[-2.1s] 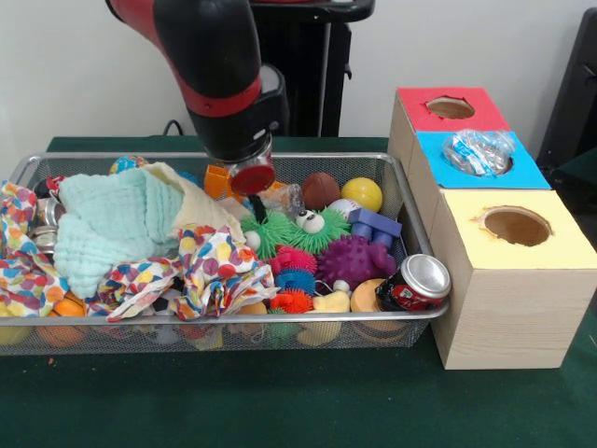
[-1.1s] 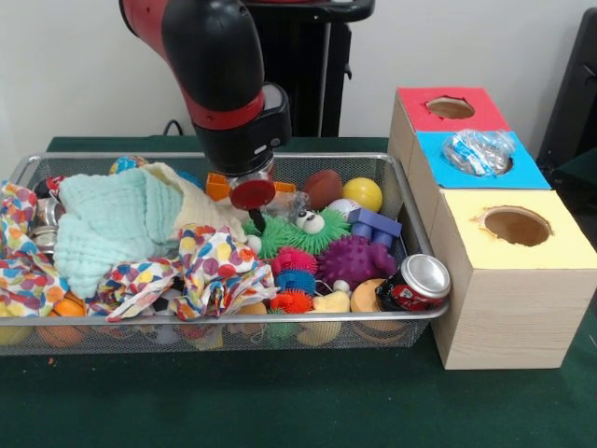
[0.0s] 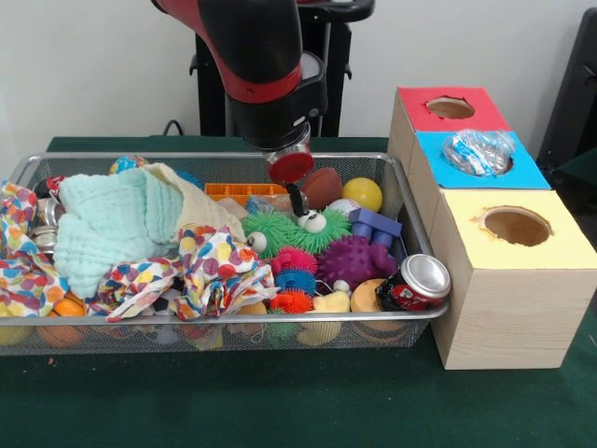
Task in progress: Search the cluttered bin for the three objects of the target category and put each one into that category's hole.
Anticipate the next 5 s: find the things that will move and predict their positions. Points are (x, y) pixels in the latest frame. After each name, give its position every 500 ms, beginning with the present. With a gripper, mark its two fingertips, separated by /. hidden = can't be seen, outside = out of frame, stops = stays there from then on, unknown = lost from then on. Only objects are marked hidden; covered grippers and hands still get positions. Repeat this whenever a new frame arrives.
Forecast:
clear plastic bottle with blue label: (277, 205) (277, 205) (276, 206) (271, 207) (272, 207) (273, 208) (274, 207) (274, 192) (249, 123) (214, 65) (215, 13)
gripper: (292, 207)/(282, 187) (289, 205)/(279, 184) (286, 207)/(276, 186) (278, 219)/(269, 198) (279, 225)/(271, 204) (279, 227)/(273, 208) (279, 224)/(275, 209) (283, 207)/(277, 192) (264, 139)/(256, 124) (218, 74)/(210, 59) (223, 12)/outside

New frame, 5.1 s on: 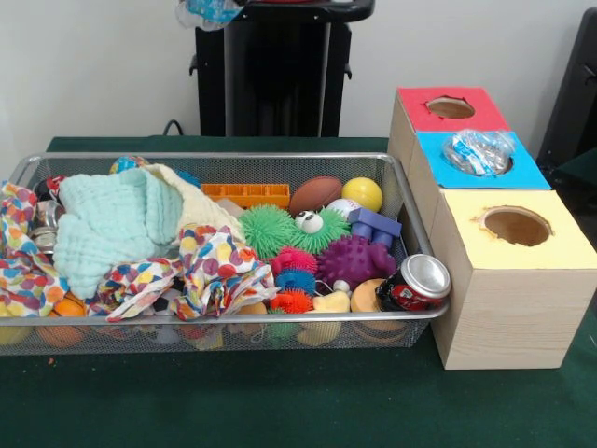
clear plastic bottle with blue label: (216, 3) hidden hidden hidden hidden (392, 1) (409, 5) (437, 11) (459, 18) (485, 24) (502, 47)
gripper: (233, 0)/outside outside outside outside outside outside outside (454, 9)/(439, 8) (478, 12)/(462, 11) (509, 17)/(492, 16) (514, 44)/(500, 41)

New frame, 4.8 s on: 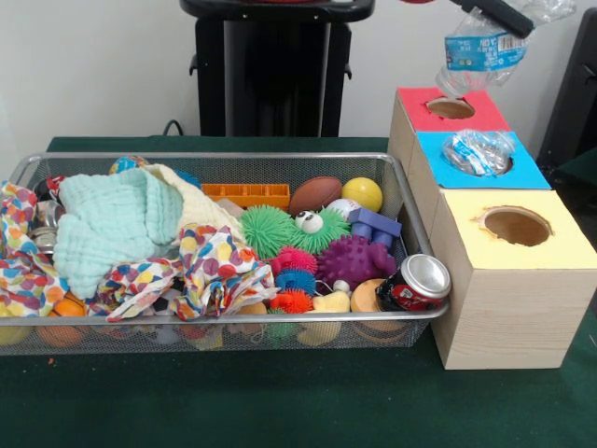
clear plastic bottle with blue label: (499, 39) (507, 58) (539, 69) (565, 75) (558, 99) (542, 115) (534, 120) (532, 118) (532, 110) (536, 102) (531, 112)
gripper: (514, 32)/(498, 30) (516, 59)/(502, 54) (552, 74)/(540, 69) (591, 77)/(575, 73) (576, 99)/(561, 93) (557, 120)/(544, 111) (547, 127)/(535, 117) (543, 120)/(532, 109) (541, 113)/(530, 102) (546, 104)/(534, 95) (542, 112)/(531, 103)

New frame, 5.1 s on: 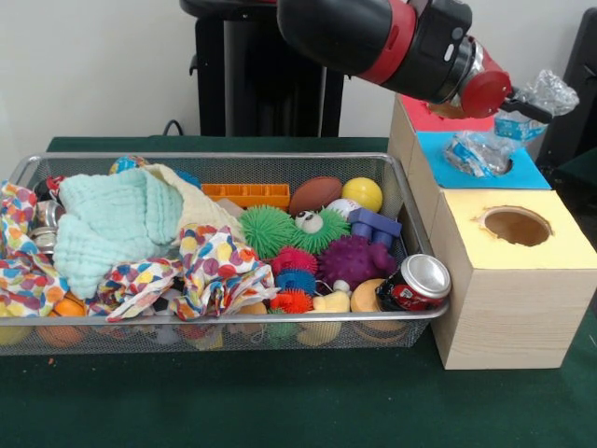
clear plastic bottle with blue label: (529, 115) (523, 117) (504, 127) (504, 127) (506, 131) (509, 129) (518, 109) (519, 95) (510, 87) (491, 85) (476, 88)
crushed clear plastic bottle: (479, 154) (477, 154) (471, 152) (472, 152) (475, 151) (472, 149) stops
gripper: (540, 115)/(529, 106) (532, 118)/(521, 110) (514, 128)/(504, 120) (515, 127)/(504, 120) (517, 130)/(506, 125) (520, 127)/(508, 122) (527, 109)/(515, 106) (530, 92)/(516, 90) (525, 84)/(511, 83) (499, 82)/(486, 80) (485, 86)/(472, 84)

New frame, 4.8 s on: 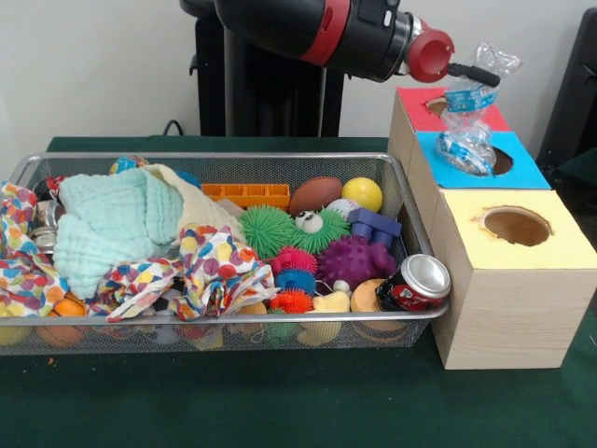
clear plastic bottle with blue label: (478, 87) (474, 90) (472, 97) (472, 98) (472, 98) (472, 99) (471, 102) stops
crushed clear plastic bottle: (466, 149) (472, 150) (475, 151) (476, 151) stops
gripper: (487, 85)/(475, 83) (484, 87)/(472, 85) (481, 95)/(470, 92) (481, 96)/(470, 93) (482, 96)/(470, 93) (482, 96)/(470, 93) (480, 100)/(469, 96) stops

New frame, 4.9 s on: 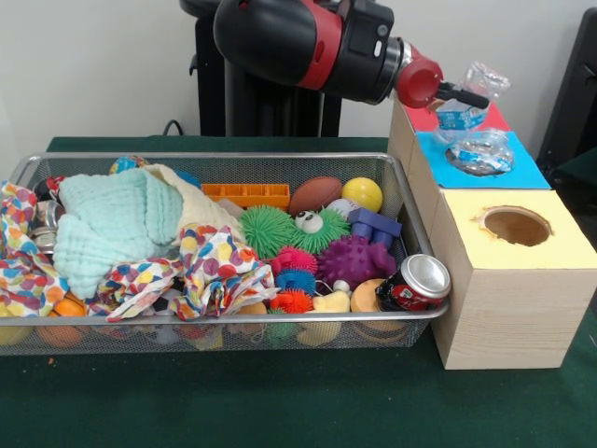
clear plastic bottle with blue label: (468, 105) (467, 98) (464, 88) (464, 73) (464, 65) (458, 63) (457, 59) (459, 56) (464, 58) (478, 60) (490, 64)
gripper: (478, 105)/(467, 100) (477, 97)/(465, 93) (471, 87)/(459, 84) (474, 71)/(461, 70) (477, 60)/(462, 61) (469, 62)/(455, 63) (468, 55)/(453, 56) (470, 52)/(455, 54) (474, 54)/(459, 56) (488, 57)/(473, 59) (504, 62)/(489, 64)

